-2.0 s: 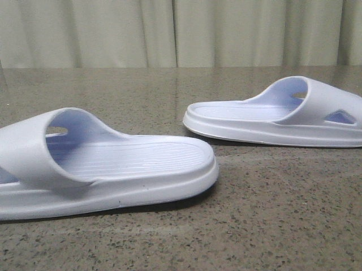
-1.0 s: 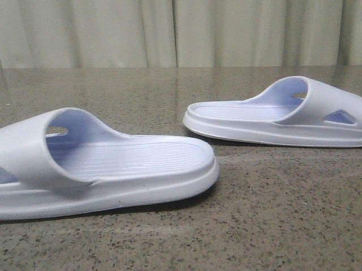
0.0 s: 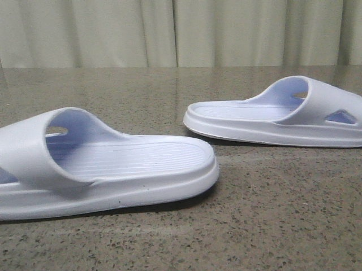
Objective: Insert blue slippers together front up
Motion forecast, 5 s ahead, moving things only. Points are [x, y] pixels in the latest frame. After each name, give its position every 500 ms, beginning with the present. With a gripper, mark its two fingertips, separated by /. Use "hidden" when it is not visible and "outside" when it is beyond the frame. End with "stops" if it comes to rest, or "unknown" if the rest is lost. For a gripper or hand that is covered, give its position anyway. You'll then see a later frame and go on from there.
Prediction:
pale blue slipper: [95, 167] [95, 167] [95, 167] [95, 167] [95, 167] [95, 167] [95, 167] [95, 167] [97, 166] [102, 164] [105, 143]

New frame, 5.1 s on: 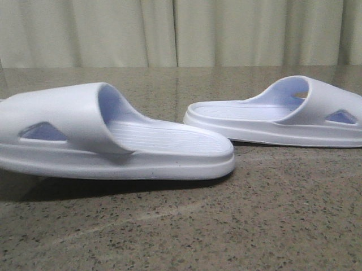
pale blue slipper: [105, 138] [131, 72] [144, 25] [143, 14] [141, 15] [141, 15] [141, 16] [141, 16] [142, 13] [142, 10] [145, 7]

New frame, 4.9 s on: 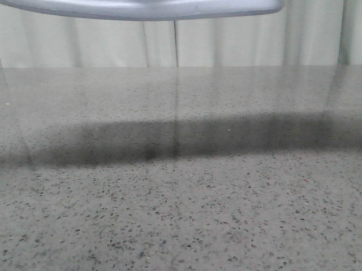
pale blue slipper: [143, 8] [156, 2] [206, 11] [209, 20] hidden [278, 0] [260, 3] [237, 7] hidden hidden [149, 91]

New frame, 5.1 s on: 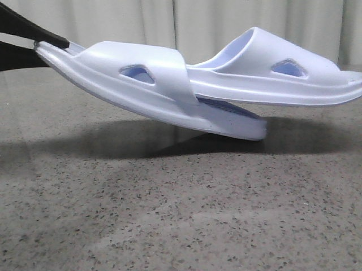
pale blue slipper: [149, 91] [150, 98] [148, 122] stops
pale blue slipper: [259, 74] [257, 80] [248, 90] [247, 89] stops
left gripper: [67, 45]/[58, 62] [70, 50]/[56, 73] [64, 57]/[37, 111] [34, 60]/[0, 113] outside outside outside outside outside outside outside

